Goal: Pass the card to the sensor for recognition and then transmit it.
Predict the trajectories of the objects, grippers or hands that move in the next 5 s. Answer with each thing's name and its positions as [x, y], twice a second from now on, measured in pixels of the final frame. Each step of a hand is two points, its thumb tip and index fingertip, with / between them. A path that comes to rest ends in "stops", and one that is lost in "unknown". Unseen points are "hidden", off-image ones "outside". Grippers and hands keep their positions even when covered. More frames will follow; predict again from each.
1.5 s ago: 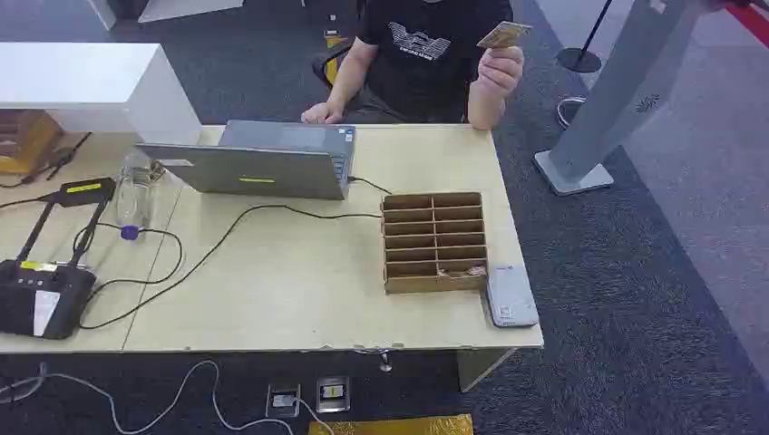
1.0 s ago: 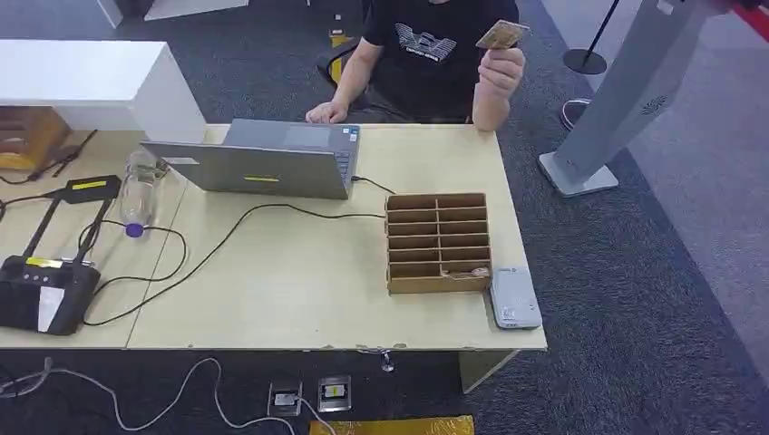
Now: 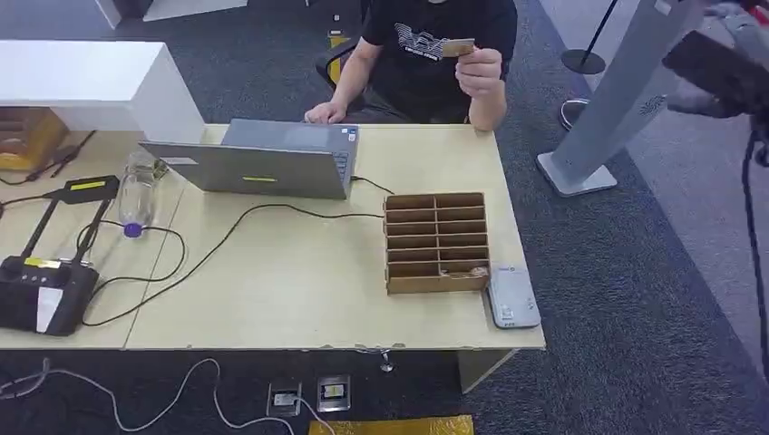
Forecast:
beige ID card: [458, 48] [486, 115] [514, 183] [524, 185] [525, 172] [531, 204] [537, 237] [534, 261] [526, 279] [527, 287] [539, 284]
robot hand: [667, 103]/[706, 11] [598, 147]/[613, 75] [529, 190]/[519, 139] [529, 192]/[517, 143] [521, 181]/[519, 166] [529, 214]/[529, 199] [537, 247]/[539, 232] [534, 269]/[536, 254] [526, 287]/[525, 273] [525, 298]/[520, 283] [534, 294]/[532, 279]
human hand on the right: [467, 50]/[460, 58] [485, 114]/[488, 122] [502, 177]/[517, 186] [512, 177]/[529, 190] [514, 171]/[527, 181] [466, 156]/[474, 167] [418, 142]/[421, 153] [398, 137]/[400, 149] stops

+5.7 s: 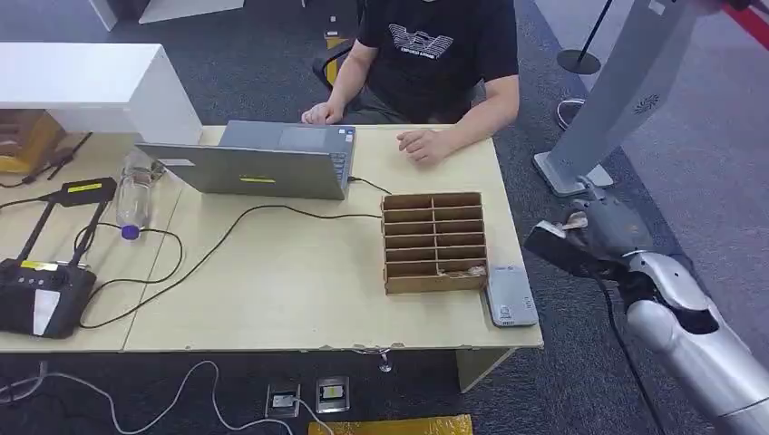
beige ID card: [576, 222] [511, 166] [480, 170] [454, 167] [434, 154] [410, 153] stops
robot hand: [570, 232]/[571, 217] [508, 178]/[503, 160] [484, 179]/[477, 164] [461, 181]/[453, 162] [459, 186]/[464, 146] [473, 194]/[492, 139] [511, 231]/[522, 155] [486, 265]/[497, 192] [460, 294]/[470, 227] [456, 292]/[464, 230] [455, 288]/[456, 252]
human hand on the right: [398, 136]/[400, 148] [419, 120]/[418, 133] [435, 136]/[440, 149] [448, 145]/[457, 161] [433, 142]/[434, 159] [408, 148]/[406, 161] stops

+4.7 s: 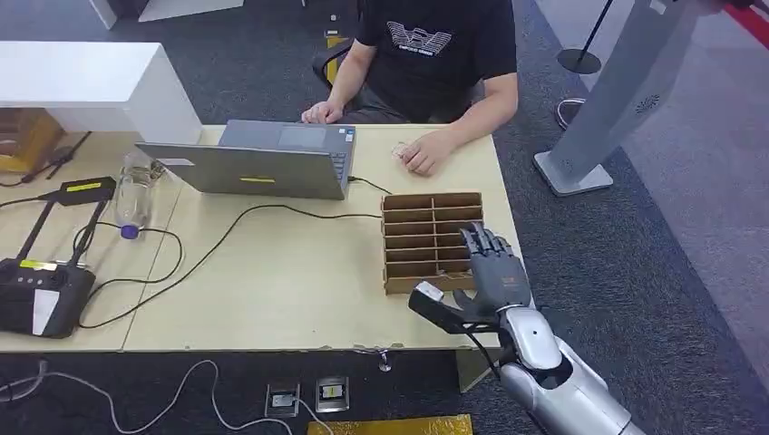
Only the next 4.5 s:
yellow patterned card: [463, 273] [459, 274] [459, 282] hidden hidden [483, 199] [501, 147] [482, 138] [462, 129] [447, 121]
robot hand: [455, 292]/[461, 231] [455, 285]/[452, 267] [451, 292]/[446, 280] [452, 289]/[447, 277] [456, 275]/[452, 261] [472, 221]/[467, 209] [491, 182]/[482, 169] [477, 182]/[476, 149] [462, 181]/[471, 129] [451, 180]/[466, 113]
human hand on the right: [402, 149]/[402, 162] [402, 149]/[402, 162] [402, 149]/[402, 162] [402, 149]/[402, 162] [402, 149]/[402, 162] [410, 140]/[411, 153] [439, 106]/[443, 116] [439, 109]/[441, 119] [439, 112]/[438, 122] [439, 114]/[436, 125]

